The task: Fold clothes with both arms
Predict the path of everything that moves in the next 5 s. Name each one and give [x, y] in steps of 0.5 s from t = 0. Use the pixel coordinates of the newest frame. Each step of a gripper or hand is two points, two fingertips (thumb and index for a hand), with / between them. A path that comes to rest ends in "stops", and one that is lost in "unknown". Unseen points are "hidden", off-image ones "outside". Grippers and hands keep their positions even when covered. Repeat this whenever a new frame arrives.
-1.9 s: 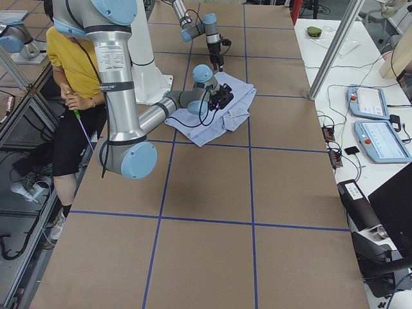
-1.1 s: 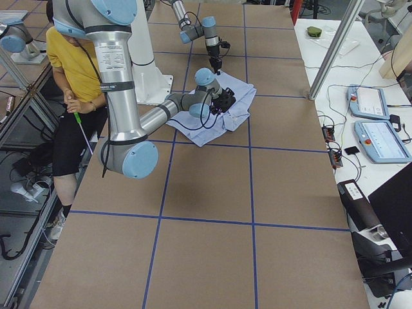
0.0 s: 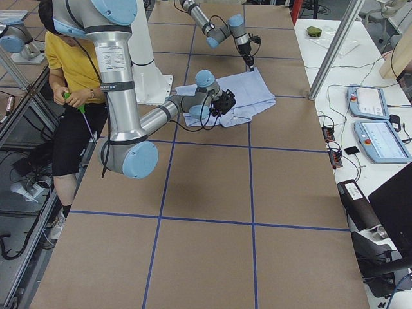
light blue shirt: [229, 98] [232, 98] [235, 97] [238, 97] stops
hand on the left: [68, 95]/[65, 102] [67, 93]/[65, 101] [67, 92]/[65, 100] [67, 91]/[65, 99] [68, 97]/[66, 105] [72, 106]/[70, 113] [78, 114]/[74, 121] [83, 123]/[79, 128] stops
hand on the right: [70, 96]/[66, 102] [69, 95]/[65, 101] [68, 94]/[64, 100] [68, 93]/[63, 99] [70, 95]/[65, 102] [70, 97]/[65, 104] [69, 97]/[65, 105] [68, 98]/[64, 105] [67, 99]/[63, 109] [66, 99]/[62, 113] [65, 100]/[61, 115]
robot's left gripper: [256, 72]/[256, 72] [271, 72]/[271, 72] [266, 61]/[269, 63] [258, 53]/[261, 54] stops
robot's right gripper: [232, 104]/[220, 115] [231, 103]/[220, 114] [224, 94]/[214, 106] [208, 90]/[203, 101] [201, 97]/[201, 106] [201, 106]/[203, 114] [199, 115]/[201, 123] [205, 109]/[206, 118] [215, 105]/[216, 113] [219, 107]/[220, 116] [228, 115]/[230, 123]

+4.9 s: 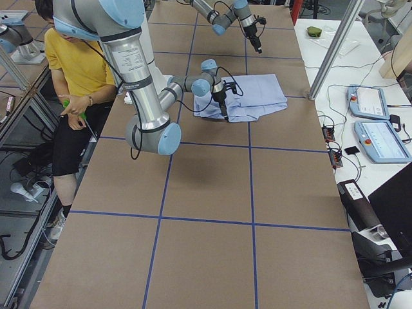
hand on the left: [84, 124]/[80, 129] [84, 124]/[80, 129] [84, 124]/[80, 129] [85, 124]/[81, 129] [84, 122]/[80, 127] [72, 103]/[70, 109] [72, 102]/[70, 108] [76, 114]/[73, 119] [79, 124]/[76, 129] stops
hand on the right: [65, 100]/[61, 115] [64, 100]/[63, 113] [63, 100]/[65, 111] [63, 99]/[66, 109] [65, 98]/[66, 110] [61, 102]/[66, 112] [61, 101]/[66, 111] [65, 97]/[67, 107] [69, 96]/[69, 105] [70, 104]/[71, 113] [71, 113]/[72, 120]
robot's left gripper: [257, 52]/[260, 54] [257, 52]/[260, 53] [257, 51]/[260, 53] [251, 43]/[254, 44] [249, 39]/[251, 39] [248, 37]/[251, 37] [248, 36]/[250, 36] [244, 35]/[247, 35] [243, 35]/[246, 35] stops
robot's right gripper: [226, 112]/[228, 120] [224, 123]/[225, 132] [222, 120]/[224, 129] [238, 102]/[240, 111] [247, 101]/[250, 110] [255, 113]/[259, 122] [260, 115]/[264, 125] [260, 103]/[263, 113] [252, 96]/[256, 106] [241, 94]/[245, 102] [242, 99]/[247, 107]

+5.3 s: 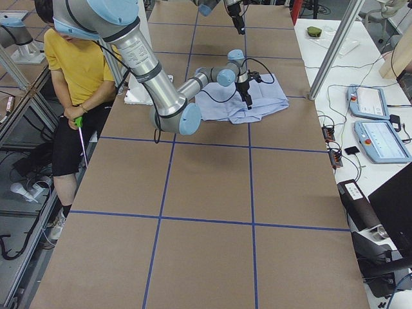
hand on the left: [79, 124]/[77, 129] [78, 123]/[75, 129] [77, 122]/[74, 128] [76, 121]/[73, 127] [76, 121]/[73, 127] [75, 121]/[72, 126] [76, 121]/[73, 127] [83, 128]/[80, 134] [89, 134]/[87, 141] [88, 138]/[87, 145] [87, 141]/[87, 148]
hand on the right: [67, 113]/[70, 120] [66, 113]/[69, 121] [65, 113]/[68, 122] [65, 111]/[67, 119] [65, 108]/[66, 116] [66, 106]/[65, 114] [67, 104]/[66, 111] [67, 95]/[67, 102] [68, 85]/[69, 93] [64, 98]/[63, 105] [60, 108]/[58, 114]
robot's right gripper: [244, 102]/[250, 109] [253, 110]/[260, 118] [256, 117]/[263, 125] [243, 103]/[245, 114] [225, 98]/[218, 109] [215, 103]/[205, 112] [208, 107]/[197, 115] [205, 110]/[196, 117] [204, 111]/[195, 118] [202, 114]/[198, 116] [200, 113]/[200, 113]

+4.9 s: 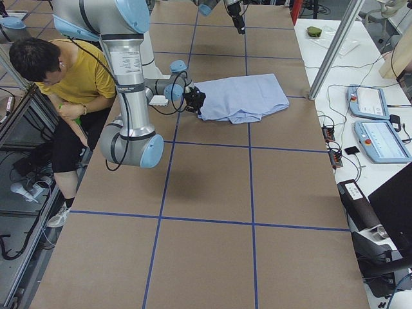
light blue shirt: [241, 98] [238, 99] [236, 99] [232, 100] stops
hand on the left: [87, 141]/[87, 147] [87, 142]/[88, 148] [88, 141]/[88, 148] [88, 137]/[88, 144] [89, 134]/[88, 141] [88, 131]/[87, 136] [87, 130]/[86, 135] stops
robot's left gripper: [240, 34]/[243, 35] [240, 34]/[243, 34] [232, 35]/[237, 34] [210, 52]/[217, 51] [192, 69]/[198, 69] [182, 77]/[188, 78] [180, 80]/[185, 80] [181, 81]/[186, 82] [182, 83]/[186, 83] [185, 82]/[185, 82] [189, 71]/[189, 71]
robot's right gripper: [200, 114]/[200, 114] [199, 111]/[199, 111] [189, 106]/[189, 106] [182, 104]/[182, 104] [182, 103]/[182, 103] [182, 103]/[182, 103] [182, 103]/[182, 103] [182, 103]/[182, 104] [182, 103]/[182, 103] [182, 103]/[182, 103] [189, 98]/[189, 98]

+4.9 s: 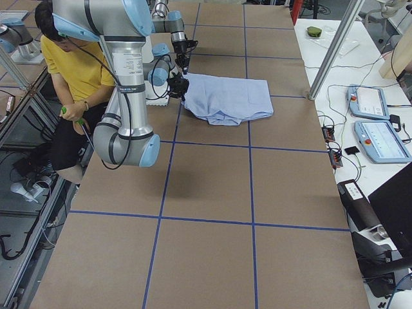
light blue shirt: [227, 98] [235, 99] [243, 100] [249, 100] [254, 99] stops
robot's left gripper: [186, 75]/[186, 75] [207, 63]/[207, 63] [240, 58]/[240, 58] [266, 66]/[266, 66] [272, 71]/[272, 71] [274, 72]/[278, 71] [269, 66]/[278, 65] [260, 48]/[263, 50] [255, 21]/[252, 26] outside/[246, 4] outside
robot's right gripper: [184, 100]/[184, 100] [206, 92]/[206, 92] [239, 92]/[239, 92] [270, 100]/[270, 100] [275, 105]/[275, 105] [283, 105]/[279, 110] [291, 104]/[281, 115] [290, 131]/[284, 145] [291, 167]/[291, 186] [279, 199]/[283, 223] [264, 207]/[267, 232]

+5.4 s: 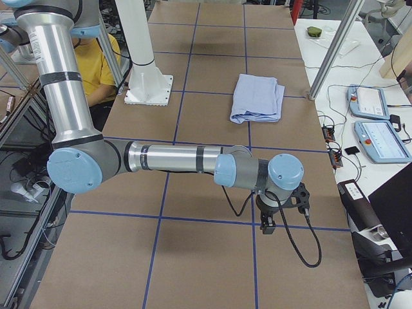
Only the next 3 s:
robot's right gripper: [259, 202]/[263, 227] [255, 203]/[257, 227] [251, 200]/[254, 224] [250, 195]/[250, 218] [251, 192]/[250, 214] [249, 189]/[249, 210] [249, 186]/[249, 207]

